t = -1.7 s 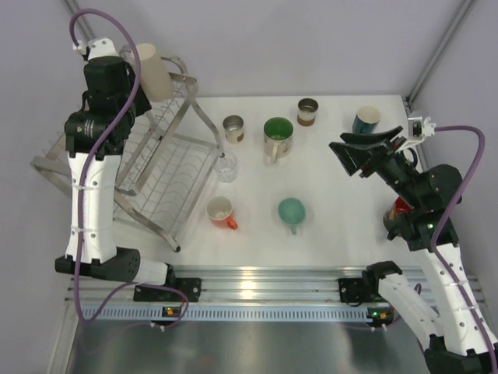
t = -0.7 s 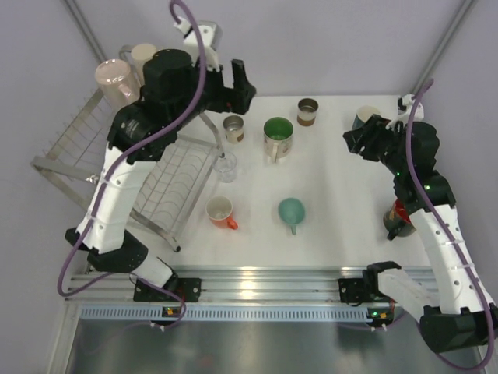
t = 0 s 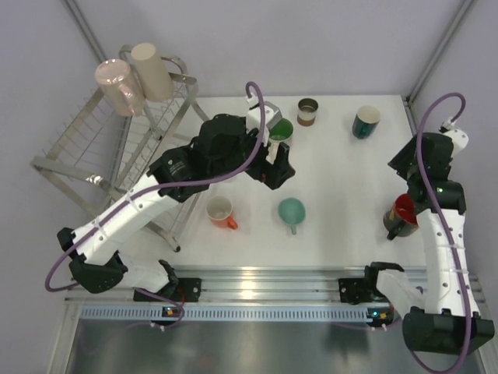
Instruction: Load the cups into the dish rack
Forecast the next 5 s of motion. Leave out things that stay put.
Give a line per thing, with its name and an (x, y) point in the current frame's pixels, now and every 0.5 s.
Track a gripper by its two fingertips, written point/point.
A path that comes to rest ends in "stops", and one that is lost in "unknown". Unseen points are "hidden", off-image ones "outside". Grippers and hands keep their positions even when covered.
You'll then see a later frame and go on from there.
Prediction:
mint green mug: (292, 213) (292, 213) (292, 213) (290, 211) (285, 206) (299, 157) (325, 121) (338, 121) (341, 128) (339, 128) (324, 116)
robot's left gripper: (269, 153)/(294, 172) (261, 144)/(286, 164) (252, 136)/(279, 153) (248, 128)/(276, 145) (246, 127)/(274, 142) (256, 113)/(284, 125) (286, 128)/(306, 136) (309, 142)/(323, 149) (331, 148)/(337, 152) (332, 151)/(333, 151) (317, 137)/(318, 138)
robot's right gripper: (399, 158)/(413, 168) (309, 176)/(323, 176) (294, 188)/(307, 185) (294, 206)/(304, 203) (295, 202)/(295, 202) (307, 149)/(307, 149) (342, 103)/(343, 103) (347, 106)/(347, 105) (343, 111)/(343, 111) (343, 114)/(342, 113) (339, 121)/(338, 116)

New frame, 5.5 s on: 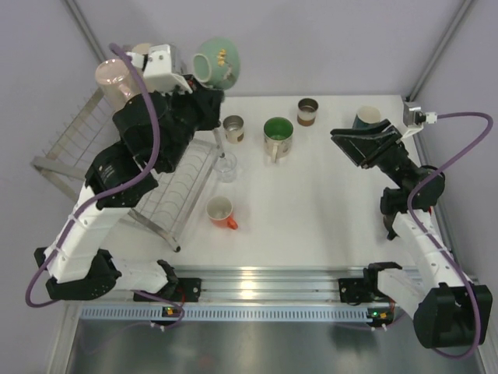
mint green mug: (216, 64) (108, 70) (139, 61) (161, 55) hidden hidden hidden hidden hidden hidden hidden
robot's left gripper: (217, 91)/(221, 90) (120, 101)/(124, 99) (122, 103)/(126, 102) (172, 75)/(175, 75) (198, 57)/(203, 57) (189, 92)/(193, 92) (156, 98)/(160, 97) (132, 104)/(136, 103) (112, 120)/(116, 118) (116, 132)/(119, 131) (115, 141)/(118, 139)
robot's right gripper: (334, 134)/(333, 130) (329, 141)/(330, 136) (328, 144)/(330, 140) (327, 146)/(329, 142) (328, 144)/(330, 141) (329, 148)/(331, 144) (328, 151)/(331, 147) (328, 152)/(331, 149) (327, 154)/(330, 151) stops

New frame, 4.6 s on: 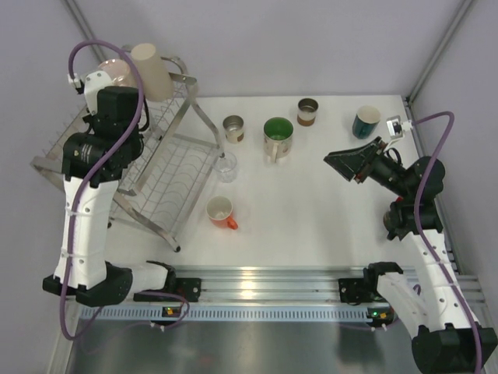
cream cup with brown band: (307, 111) (307, 111) (307, 111) (307, 111) (307, 111) (307, 111) (307, 111) (307, 111) (307, 112) (309, 108) (331, 80)
robot's left gripper: (114, 134)/(118, 133) (115, 141)/(119, 140) (119, 139)/(124, 137) (113, 139)/(124, 134) (94, 104)/(128, 88) (194, 83)/(226, 85) (242, 127)/(267, 138) (236, 123)/(260, 136) (239, 124)/(262, 138) (243, 120)/(265, 131) (262, 94)/(281, 95)
robot's right gripper: (326, 156)/(329, 153) (325, 156)/(329, 153) (325, 155)/(329, 153) (325, 155)/(329, 153) (326, 152)/(331, 151) (336, 127)/(342, 129) (324, 94)/(333, 97) (313, 115)/(323, 118) (309, 110)/(318, 114) (311, 112)/(312, 113) (347, 57)/(348, 57)

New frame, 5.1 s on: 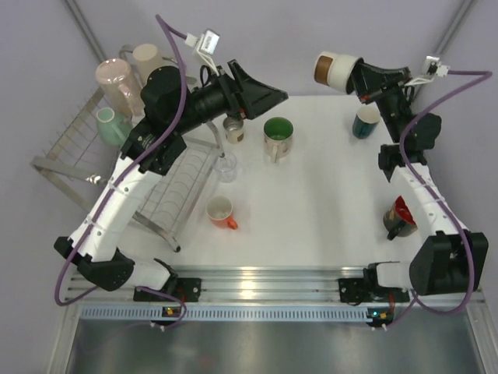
cream cup with brown band: (338, 72) (327, 88) (316, 95) (312, 94) (310, 92) (306, 90) (300, 87) (299, 91) (289, 92) (274, 90) (198, 92)
robot's left gripper: (270, 95)/(286, 94) (288, 99)/(294, 95) (289, 98)/(294, 93) (289, 94)/(291, 88) (287, 90)/(288, 82) (285, 92)/(285, 80) (286, 94)/(284, 80) (286, 93)/(285, 84) (281, 94)/(285, 88) (258, 89)/(270, 85) (175, 88)/(196, 83)
robot's right gripper: (349, 59)/(350, 59) (337, 73)/(337, 72) (321, 79)/(321, 78) (321, 78)/(321, 77) (319, 75)/(319, 74) (321, 73)/(321, 72) (309, 71)/(309, 70) (308, 77)/(308, 76) (298, 104)/(304, 97) (300, 130)/(307, 123) (302, 139)/(309, 131)

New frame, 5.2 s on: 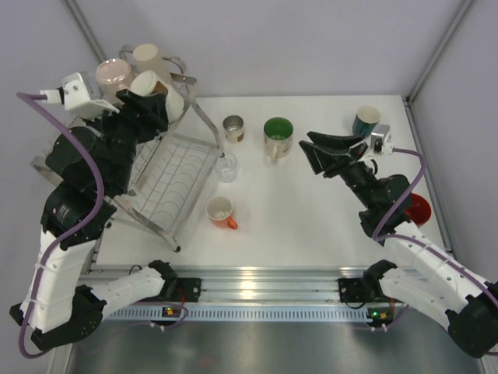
cream cup with brown band: (158, 96) (114, 107) hidden (96, 139) (101, 142) (104, 144) (106, 145) (110, 149) hidden (111, 150) (111, 150)
robot's left gripper: (139, 101)/(163, 93) (98, 118)/(125, 105) (84, 129)/(111, 114) (86, 143)/(112, 128) (92, 148)/(116, 134) (94, 147)/(118, 133) (93, 147)/(119, 132) (90, 144)/(120, 128) (95, 93)/(137, 77) (228, 99)/(264, 109) (258, 185)/(283, 196)
robot's right gripper: (301, 140)/(308, 132) (303, 142)/(310, 135) (306, 142)/(314, 134) (309, 145)/(317, 137) (309, 147)/(318, 139) (309, 147)/(318, 138) (309, 146)/(318, 138) (309, 146)/(318, 139) (307, 140)/(317, 133) (315, 144)/(325, 142) (341, 156)/(350, 160)

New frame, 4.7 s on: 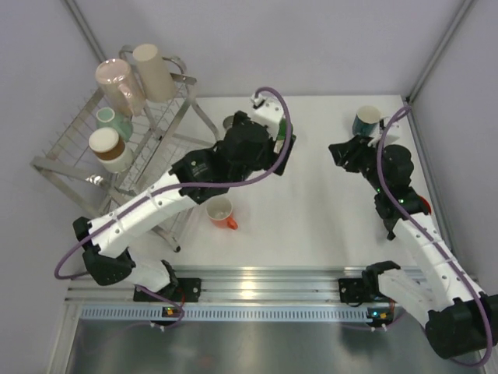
black skull mug with red interior: (406, 216) (406, 216) (406, 216) (402, 214) (383, 205) (366, 191) (351, 174) (346, 147) (349, 126) stops
robot's left gripper: (253, 136)/(284, 150) (258, 186)/(282, 195) (269, 191)/(290, 201) (266, 188)/(286, 199) (264, 188)/(285, 199) (264, 188)/(286, 199) (280, 183)/(299, 192) (293, 184)/(311, 191) (311, 172)/(326, 180) (324, 159)/(337, 169) (336, 156)/(342, 162)
robot's right gripper: (331, 145)/(340, 147) (360, 154)/(370, 159) (417, 176)/(424, 185) (392, 193)/(403, 203) (363, 188)/(366, 189) (353, 180)/(356, 181) (344, 156)/(344, 156) (355, 138)/(355, 138) (370, 117)/(369, 118) (370, 121)/(370, 121) (369, 127)/(369, 127)

